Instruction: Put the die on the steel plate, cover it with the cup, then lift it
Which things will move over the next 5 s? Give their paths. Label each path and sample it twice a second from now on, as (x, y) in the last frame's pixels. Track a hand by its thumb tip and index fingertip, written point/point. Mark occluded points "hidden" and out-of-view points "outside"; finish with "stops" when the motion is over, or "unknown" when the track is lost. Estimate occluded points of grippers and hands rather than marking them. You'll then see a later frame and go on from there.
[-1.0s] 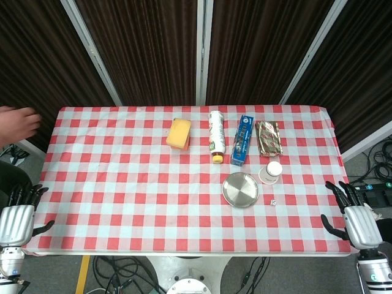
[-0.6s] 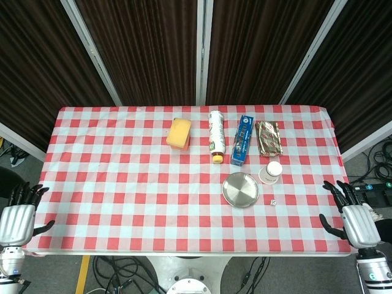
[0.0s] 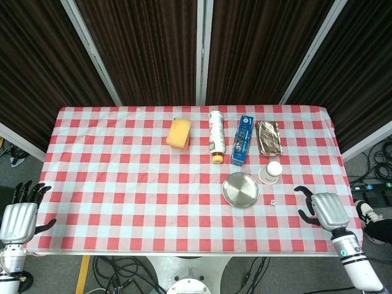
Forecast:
small white die: (273, 202) (273, 202) (273, 202) (271, 200) (251, 190) (239, 190) (239, 190) (239, 190) (239, 190) (239, 190) hidden
white paper cup: (270, 173) (270, 173) (270, 173) (270, 173) (270, 173) (270, 173) (270, 173) (270, 173) (269, 172) (259, 176) (244, 183)
right robot hand: (300, 211)/(295, 189) (281, 209)/(276, 196) (275, 206)/(272, 197) (272, 204)/(270, 197) (252, 194)/(249, 187) (241, 192)/(236, 181) (271, 181)/(269, 153) (282, 181)/(285, 159) (269, 178)/(270, 158) (258, 180)/(256, 166) (244, 188)/(239, 174)

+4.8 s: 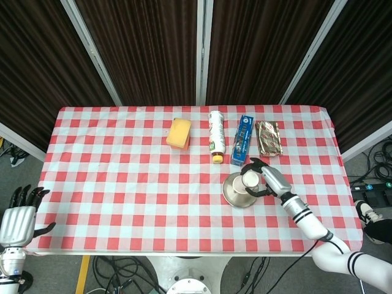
white paper cup: (246, 183) (242, 183) (239, 185) (239, 185) (239, 187) (239, 186) (240, 188) (241, 188) (239, 188) (239, 187) (256, 173)
right robot hand: (246, 189)/(241, 173) (241, 187)/(236, 174) (239, 190)/(233, 177) (238, 191)/(232, 177) (238, 193)/(231, 179) (238, 192)/(233, 179) (240, 194)/(234, 180) (241, 194)/(234, 180) (239, 194)/(233, 181) (239, 194)/(233, 180) (255, 179)/(251, 165)

